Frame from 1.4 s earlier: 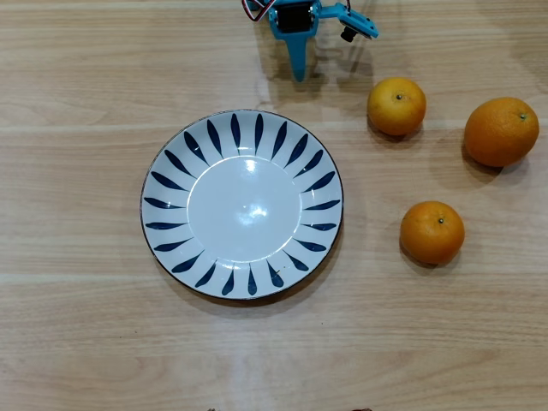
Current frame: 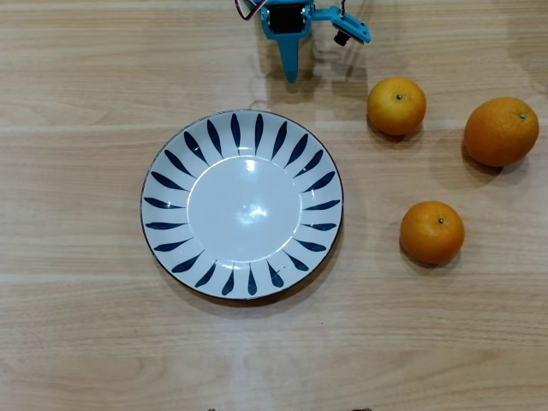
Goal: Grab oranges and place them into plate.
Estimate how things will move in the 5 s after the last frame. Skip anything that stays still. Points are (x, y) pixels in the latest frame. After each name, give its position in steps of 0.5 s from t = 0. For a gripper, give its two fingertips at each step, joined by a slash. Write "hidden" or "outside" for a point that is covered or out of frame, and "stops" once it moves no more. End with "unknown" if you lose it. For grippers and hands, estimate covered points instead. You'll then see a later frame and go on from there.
small yellowish orange: (396, 106) (396, 106) (396, 106) (396, 106) (396, 106) (396, 106) (396, 106) (396, 106) (396, 106) (394, 105) (387, 98)
gripper: (292, 83)/(292, 84) (292, 83)/(292, 83) (300, 24)/(300, 24) (353, 26)/(353, 26) (381, 34)/(389, 58) (401, 40)/(397, 100) (427, 56)/(379, 102) (425, 85)/(375, 126) (421, 112)/(377, 142) (418, 113)/(384, 135) (400, 96)/(365, 117)

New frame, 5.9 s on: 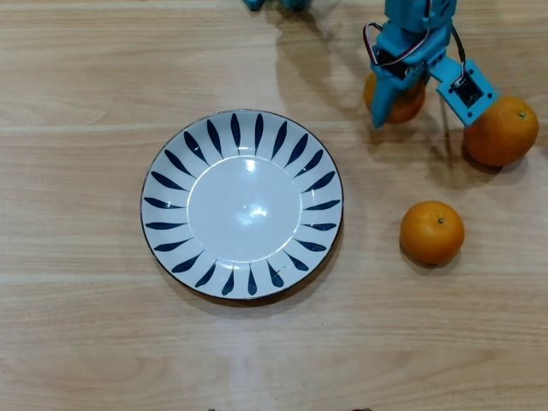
small yellowish orange: (395, 93) (317, 110) (259, 125) (270, 147) (271, 154) stops
large orange: (500, 131) (500, 131) (500, 131) (500, 131) (500, 131) (500, 131) (500, 131) (504, 133) (509, 138) (487, 142) (394, 135)
gripper: (412, 101)/(384, 119) (342, 120)/(312, 141) (284, 135)/(252, 153) (301, 129)/(246, 163) (469, 74)/(452, 94) (511, 71)/(471, 106) (543, 81)/(494, 122) (525, 121)/(478, 155) (542, 138)/(502, 169) (526, 142)/(490, 169) (440, 145)/(398, 169)

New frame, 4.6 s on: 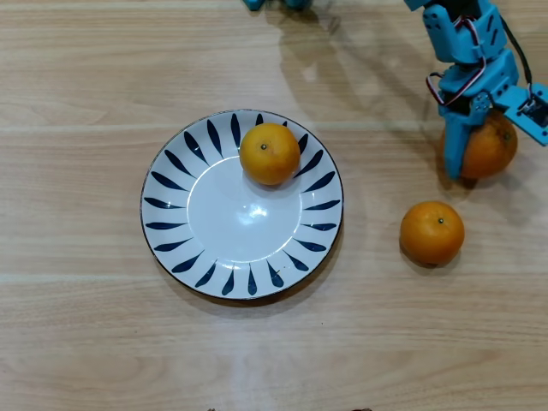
large orange: (479, 143) (372, 133) (232, 112) (208, 139) (229, 208) (221, 243) (212, 236) stops
small deep-colored orange: (432, 233) (432, 233) (432, 233) (432, 233) (432, 233) (432, 233) (432, 233) (432, 233) (412, 220) (386, 203) (355, 196)
gripper: (509, 147)/(473, 173) (410, 146)/(365, 166) (259, 131)/(210, 140) (244, 146)/(185, 159) (279, 147)/(204, 167) (457, 136)/(432, 153) (488, 181)/(443, 211) (477, 223)/(429, 249) (466, 235)/(431, 253) (455, 218)/(422, 236) (337, 188)/(298, 201)

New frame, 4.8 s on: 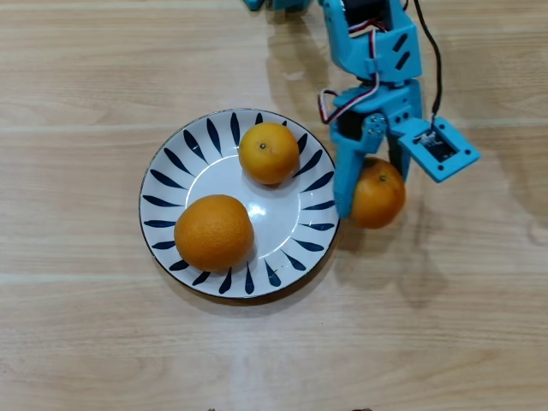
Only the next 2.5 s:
small deep-colored orange: (371, 193) (332, 201) (294, 208) (278, 211) stops
gripper: (404, 200)/(367, 217) (313, 189)/(273, 200) (320, 184)/(258, 203) (318, 120)/(318, 120) (300, 85)/(300, 85) (299, 84)/(299, 84)

